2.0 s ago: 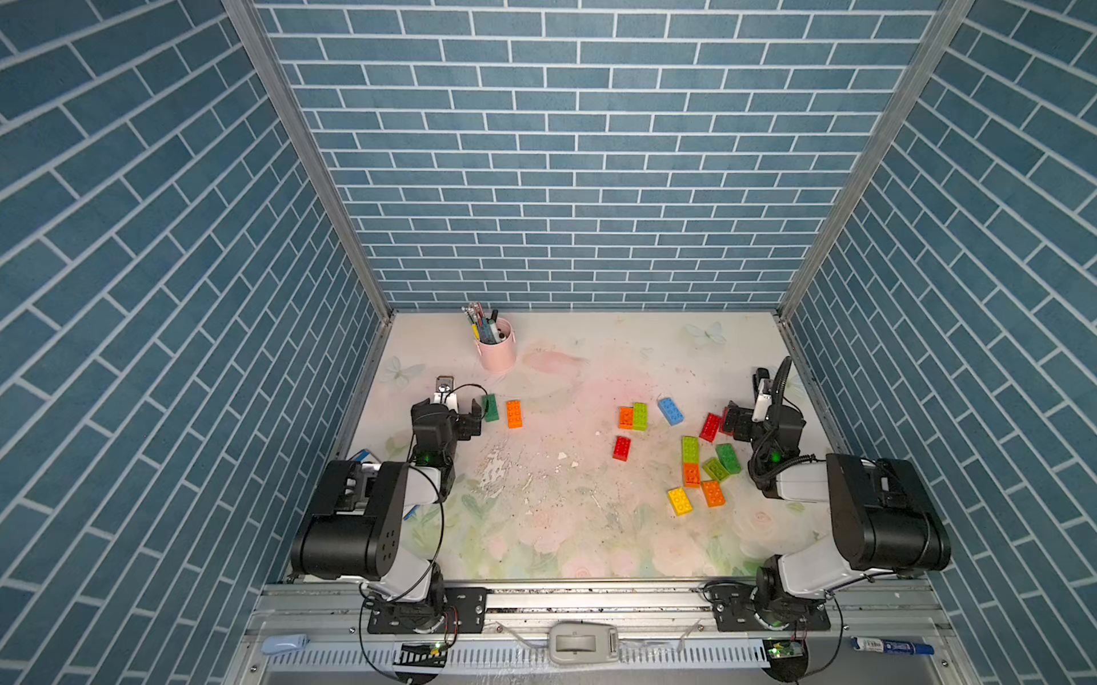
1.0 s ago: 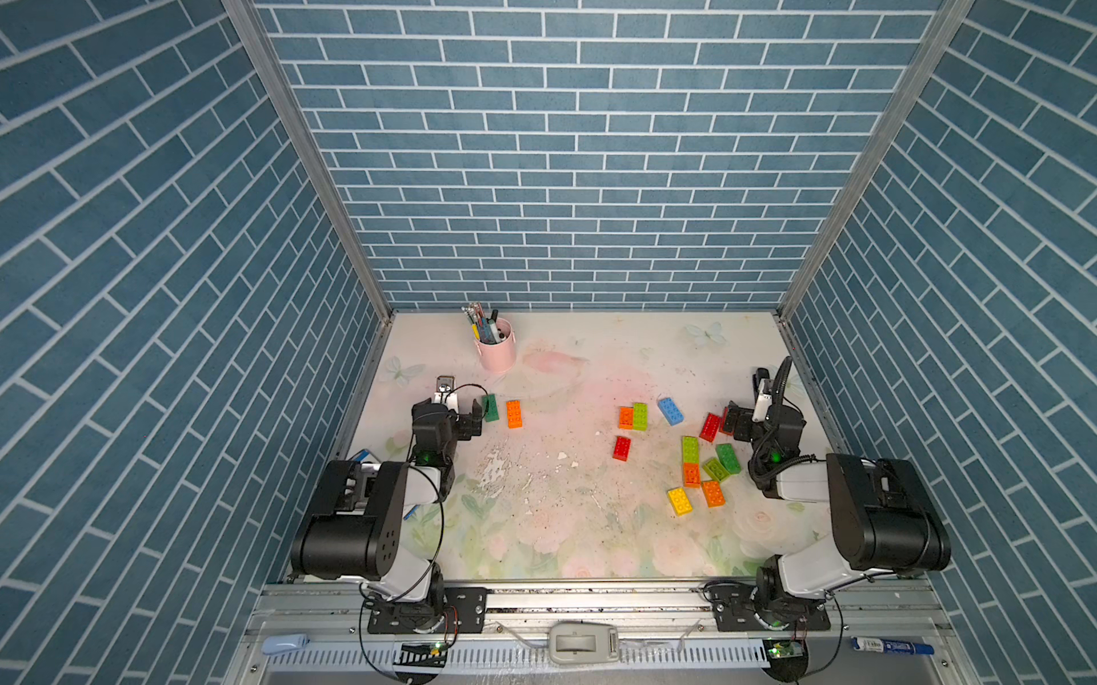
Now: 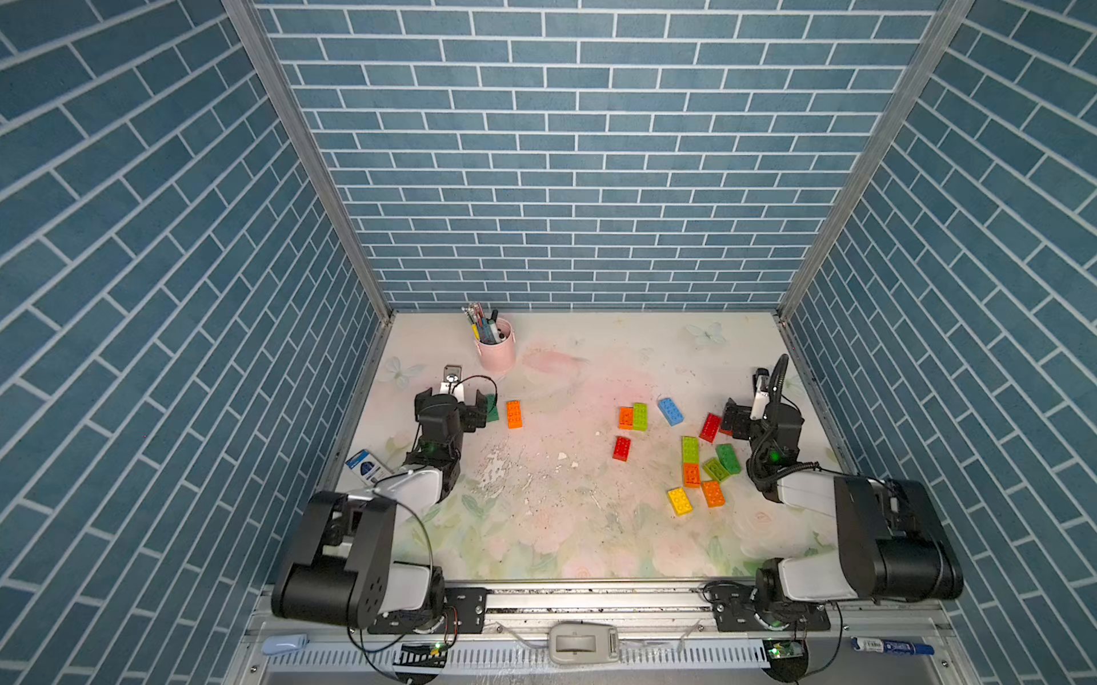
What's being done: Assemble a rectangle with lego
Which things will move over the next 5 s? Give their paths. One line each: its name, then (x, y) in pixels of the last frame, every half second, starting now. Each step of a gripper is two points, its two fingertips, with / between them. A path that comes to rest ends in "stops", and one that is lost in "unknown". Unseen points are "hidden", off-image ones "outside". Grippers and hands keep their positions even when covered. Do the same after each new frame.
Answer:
red lego brick: (620, 447) (620, 447) (620, 447) (620, 447) (607, 449) (581, 451) (569, 451) stops
robot's left gripper: (434, 390)/(477, 393) (412, 363)/(459, 350) (470, 411)/(506, 404) (472, 433)/(506, 423) (475, 437)/(508, 428) (447, 450)/(475, 435) (420, 416)/(455, 400) (407, 421)/(439, 404) (508, 426)/(540, 426) (535, 439)/(567, 441) (531, 438)/(562, 439)
robot's right gripper: (730, 400)/(773, 406) (746, 358)/(778, 374) (659, 425)/(686, 436) (620, 444)/(647, 452) (605, 445)/(617, 448) (561, 451)/(572, 447) (555, 452)/(578, 443) (602, 432)/(624, 427) (652, 487)/(676, 482) (667, 507)/(691, 502) (668, 503)/(681, 501)

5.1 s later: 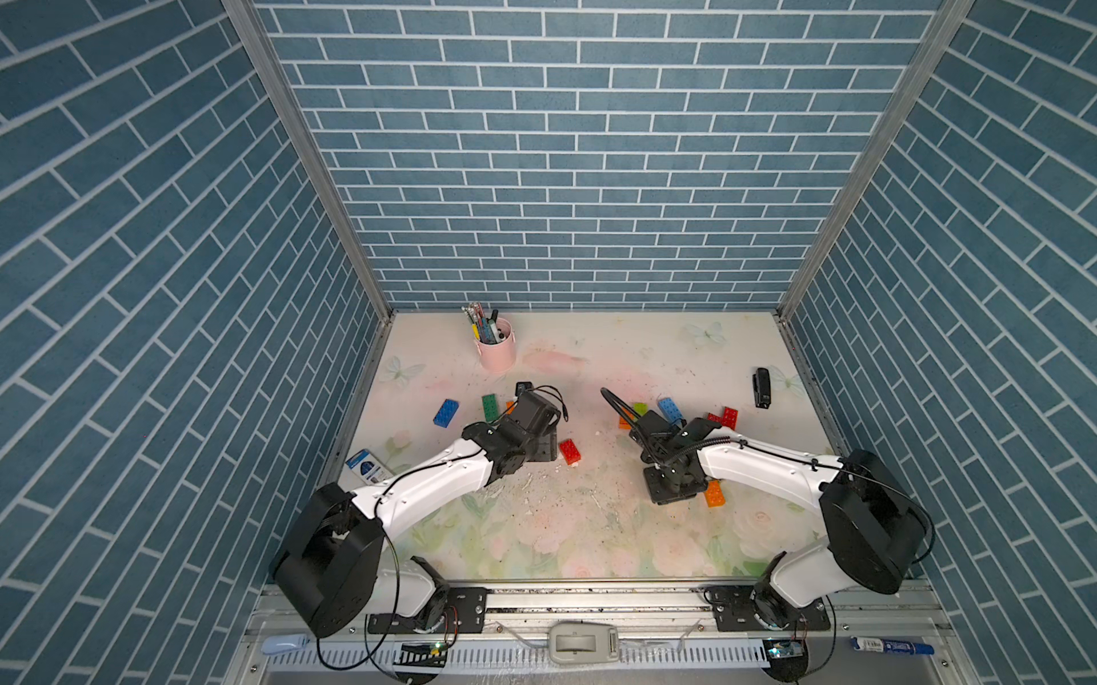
robot's left gripper: (520, 439)/(551, 439) (457, 471)/(486, 461) (461, 466)/(489, 456) (461, 466)/(490, 455) (459, 468)/(493, 454) (460, 471)/(497, 457) (461, 471)/(498, 457) (463, 469)/(500, 455) (463, 469)/(500, 456) (462, 470)/(499, 456) (454, 451)/(492, 438)
robot's right gripper: (659, 497)/(672, 494) (581, 474)/(594, 470) (579, 480)/(591, 475) (575, 478)/(587, 474) (574, 478)/(586, 473) (574, 477)/(585, 473) (572, 477)/(586, 471) (570, 474)/(585, 468) (571, 473)/(584, 468) (568, 477)/(594, 466) (597, 418)/(621, 419)

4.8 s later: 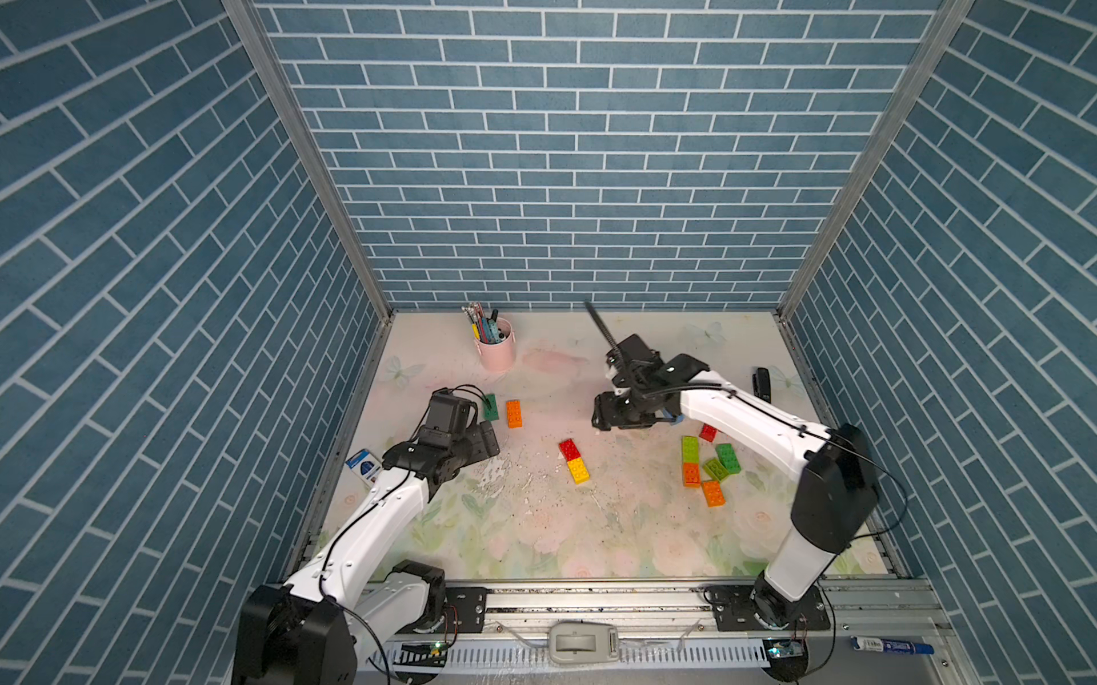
robot's left gripper: (455, 450)/(493, 437) (455, 467)/(492, 452) (456, 466)/(492, 451) (456, 464)/(492, 450) (456, 464)/(492, 450) (457, 464)/(492, 450) (458, 464)/(493, 450) (476, 443)/(511, 436) (503, 424)/(531, 422) (505, 421)/(525, 421) (522, 410)/(535, 410)
robot's right gripper: (592, 425)/(617, 423) (573, 461)/(598, 454) (564, 460)/(587, 451) (562, 463)/(580, 455) (565, 465)/(579, 458) (560, 466)/(582, 456) (588, 473)/(605, 468) (596, 470)/(609, 468) (608, 435)/(621, 435) (609, 437)/(621, 437) (619, 433)/(632, 434)

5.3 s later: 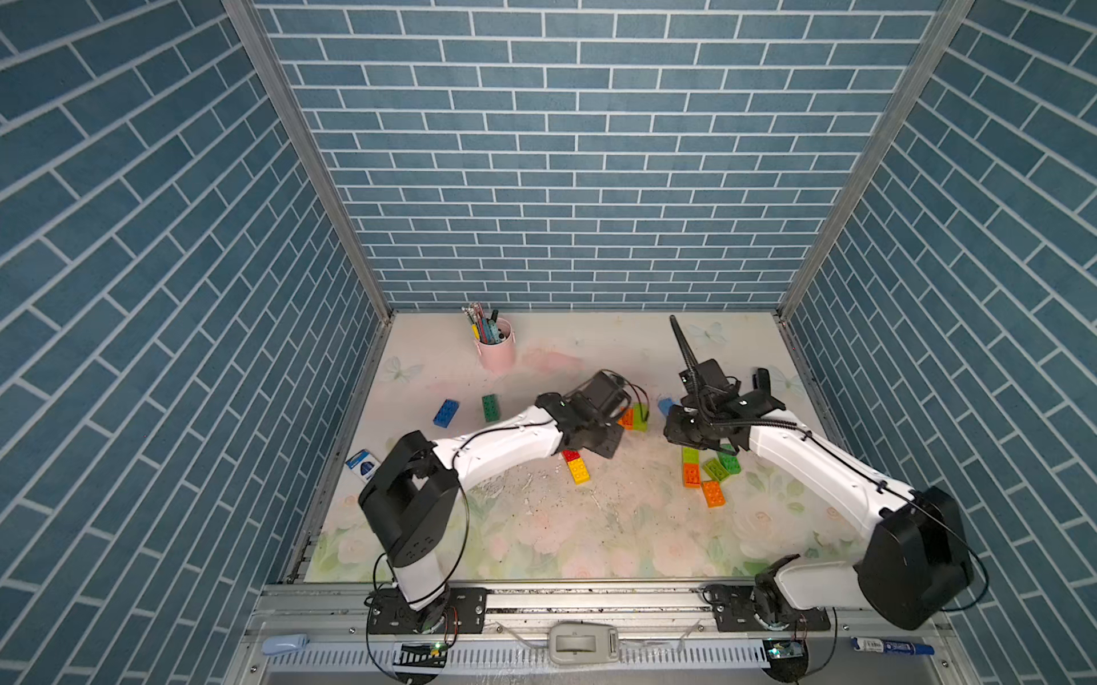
orange lego brick: hidden hidden (644, 486) (644, 486) (644, 488) (644, 490) (644, 489) (631, 469) (599, 444) (583, 451) (582, 452)
robot's left gripper: (600, 433)/(613, 438) (636, 485)/(649, 497) (596, 448)/(623, 473) (500, 428)/(532, 430) (495, 427)/(527, 426) (494, 429)/(528, 426) (495, 430)/(528, 428) (491, 431)/(524, 427) (483, 459)/(522, 453) stops
robot's right gripper: (665, 430)/(677, 434) (689, 441)/(701, 446) (675, 459)/(697, 463) (629, 475)/(659, 465) (623, 488)/(653, 475) (628, 493)/(656, 480) (630, 495)/(657, 482) (628, 484)/(653, 474) (583, 442)/(608, 433) (567, 455)/(590, 444) (565, 456)/(588, 444)

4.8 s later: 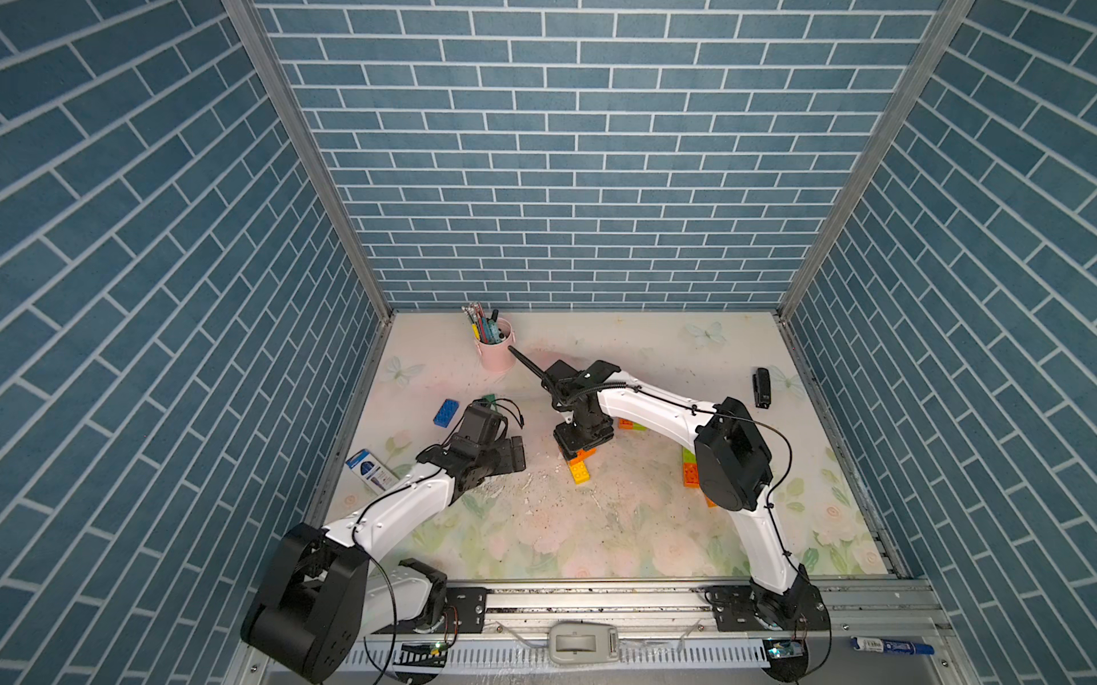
orange lego brick: (583, 452) (581, 452) (581, 452) (581, 452) (582, 452) (585, 451) (596, 447) (607, 444) (641, 473) stops
robot's right gripper: (567, 457)/(590, 445) (566, 456)/(589, 444) (567, 456)/(589, 444) (567, 458)/(590, 446) (567, 457)/(591, 447) (567, 457)/(592, 447) (567, 457)/(591, 447) (591, 442)/(617, 437) (625, 475)/(651, 470) stops

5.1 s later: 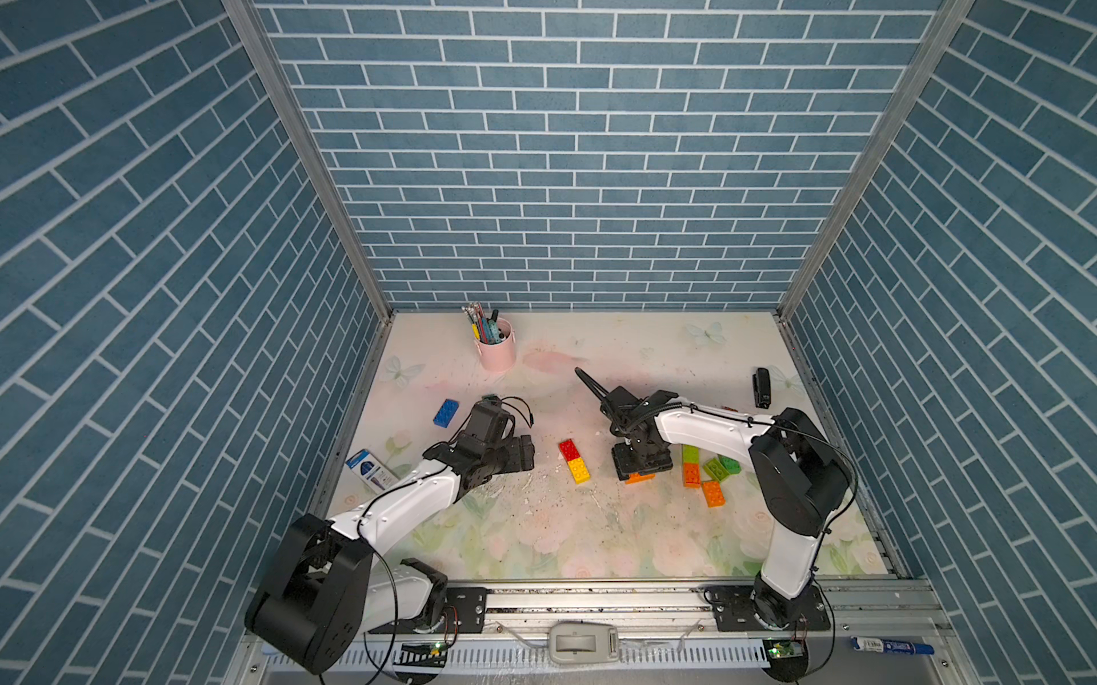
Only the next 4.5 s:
orange lego brick: (639, 474) hidden hidden (581, 452) stops
robot's left gripper: (498, 454)/(534, 450) (492, 457)/(528, 451) (476, 468)/(517, 459) stops
robot's right gripper: (623, 476)/(651, 469) (604, 455)/(630, 448) (568, 457)/(593, 447) stops

